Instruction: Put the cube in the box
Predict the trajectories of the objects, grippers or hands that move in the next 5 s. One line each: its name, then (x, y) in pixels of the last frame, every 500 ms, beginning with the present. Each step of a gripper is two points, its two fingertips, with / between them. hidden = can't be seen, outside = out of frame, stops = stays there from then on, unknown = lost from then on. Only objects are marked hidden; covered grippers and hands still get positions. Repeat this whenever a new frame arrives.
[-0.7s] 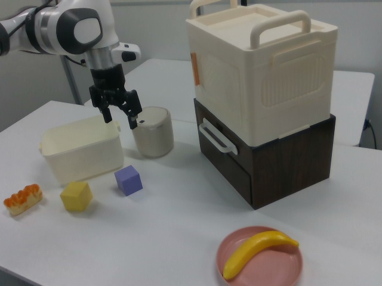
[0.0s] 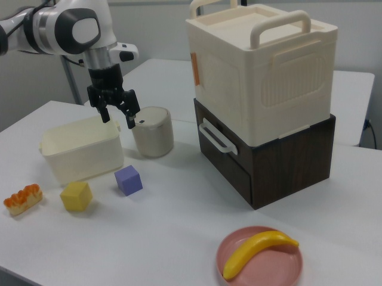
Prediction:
yellow cube: (76, 196) (76, 196) (76, 196) (76, 196) (76, 196) (72, 169) (66, 137) (69, 124) (82, 134) (95, 144) (101, 148)
gripper: (132, 127)/(108, 122) (131, 127)/(107, 123) (114, 127)/(89, 125) (86, 152)/(59, 152) (82, 182)/(55, 183) (86, 198)/(65, 199) (75, 162)/(58, 163) (73, 118)/(59, 115) (85, 137)/(68, 130) (92, 126)/(74, 120) (139, 156)/(124, 147)

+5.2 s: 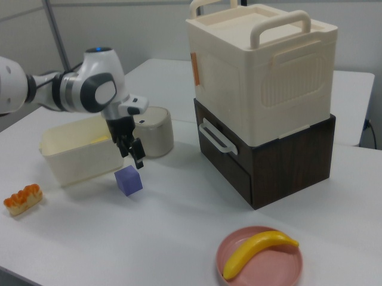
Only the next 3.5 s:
purple cube: (128, 180) (121, 165) (113, 149) (106, 136) hidden hidden hidden hidden
gripper: (140, 167)/(126, 156) (135, 178)/(123, 166) (133, 185)/(124, 178) (110, 137)/(100, 130) (79, 124)/(71, 115) (82, 132)/(72, 119) (111, 138)/(94, 132) (142, 133)/(120, 128)

